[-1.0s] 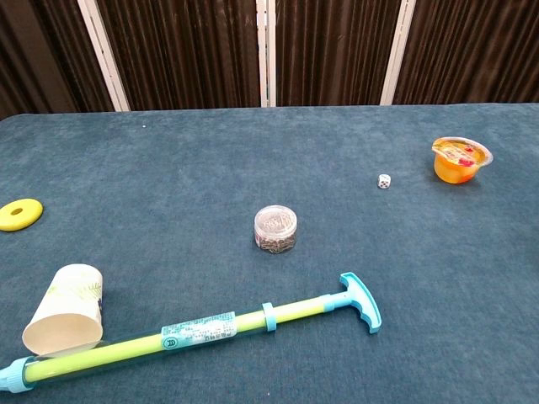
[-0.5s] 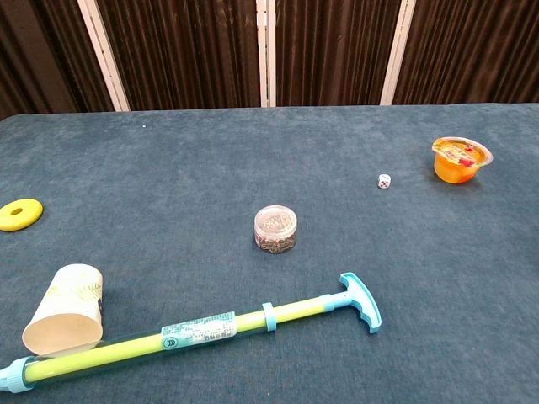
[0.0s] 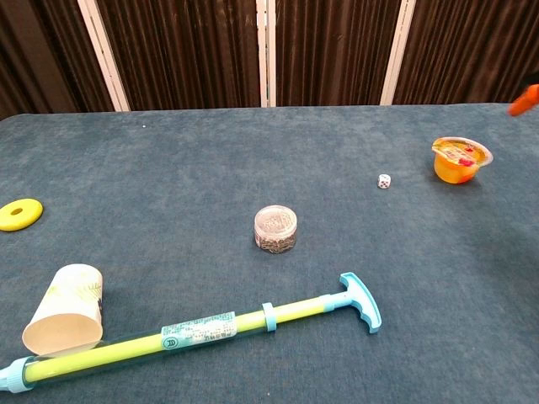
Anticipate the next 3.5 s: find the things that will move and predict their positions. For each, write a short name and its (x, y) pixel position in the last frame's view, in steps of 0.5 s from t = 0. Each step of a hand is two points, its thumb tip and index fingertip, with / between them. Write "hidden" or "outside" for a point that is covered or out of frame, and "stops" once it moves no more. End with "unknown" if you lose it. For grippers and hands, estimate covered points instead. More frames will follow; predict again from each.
small white die: (384, 181) (384, 181) (384, 181) (384, 181) (384, 181) (378, 180) (388, 155) (415, 183)
robot hand with orange fingertips: (537, 164)/(510, 113) (418, 170)/(399, 132) (401, 177)/(391, 153) (389, 182)/(382, 164) (386, 186)/(381, 173) (380, 183)/(375, 173) (392, 158)/(385, 148) (446, 168)/(427, 137)

